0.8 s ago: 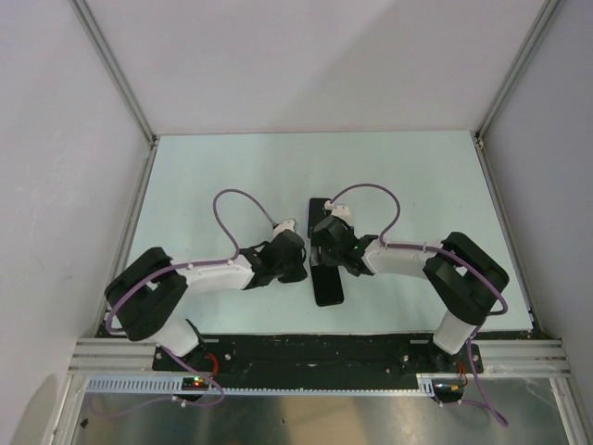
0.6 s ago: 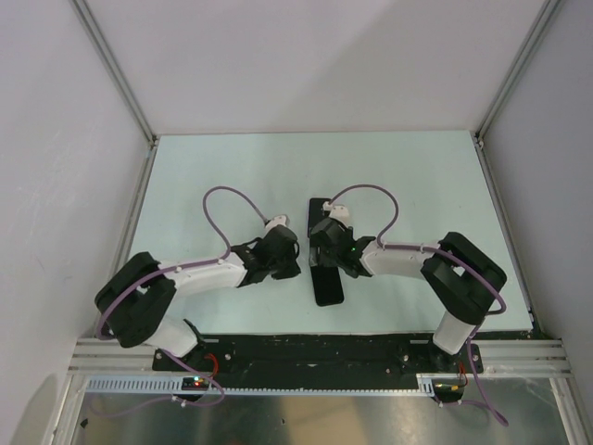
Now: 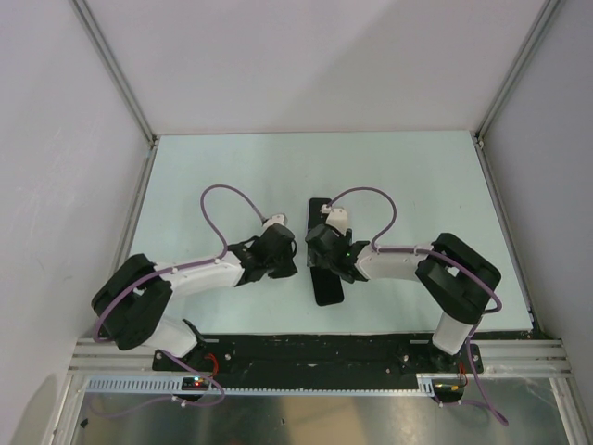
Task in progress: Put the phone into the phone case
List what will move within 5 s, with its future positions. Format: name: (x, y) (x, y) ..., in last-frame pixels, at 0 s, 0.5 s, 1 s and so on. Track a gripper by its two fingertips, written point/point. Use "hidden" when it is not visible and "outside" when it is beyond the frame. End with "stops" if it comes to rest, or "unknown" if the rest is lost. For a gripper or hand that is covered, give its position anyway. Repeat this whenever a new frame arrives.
robot's left gripper: (295, 269)/(295, 269) (293, 264)/(293, 264) (301, 273)/(302, 273) (316, 286)/(318, 286) (318, 297)/(323, 297) (319, 294)/(323, 295) (317, 286)/(320, 286) (314, 284)/(316, 284) (308, 281)/(311, 281) (288, 248)/(300, 247) (270, 258)/(287, 256)
robot's right gripper: (315, 259)/(336, 258) (321, 258)/(345, 259) (334, 273)/(349, 273) (334, 276)/(348, 276) (332, 277)/(346, 277) (331, 277)/(340, 277) (332, 262)/(341, 263) (331, 254)/(335, 255) (327, 255)/(340, 256) (318, 264)/(345, 265) (307, 271)/(338, 274)

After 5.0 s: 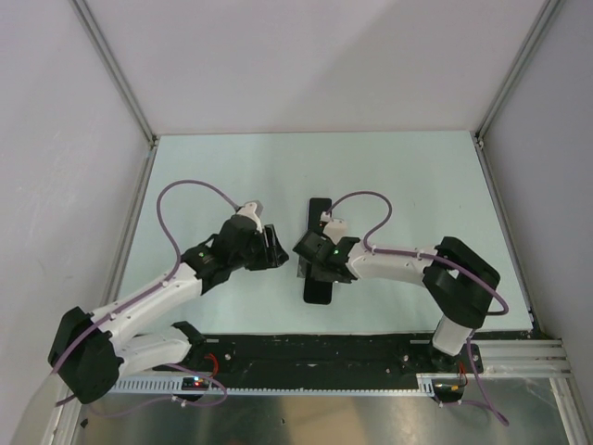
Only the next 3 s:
black phone in black case: (319, 278) (319, 278) (340, 270) (364, 238) (356, 223) (360, 224) (361, 224)
robot's left gripper: (270, 258)/(286, 256) (268, 261)/(284, 259) (268, 261)/(284, 259) (268, 261)/(285, 260) (268, 263)/(284, 261) (265, 263)/(285, 261) (255, 244)/(283, 239)
robot's right gripper: (307, 271)/(337, 275) (305, 275)/(334, 276) (330, 278)/(354, 278) (353, 236)/(376, 239) (348, 221)/(371, 221) (347, 217)/(375, 217) (350, 203)/(381, 207)

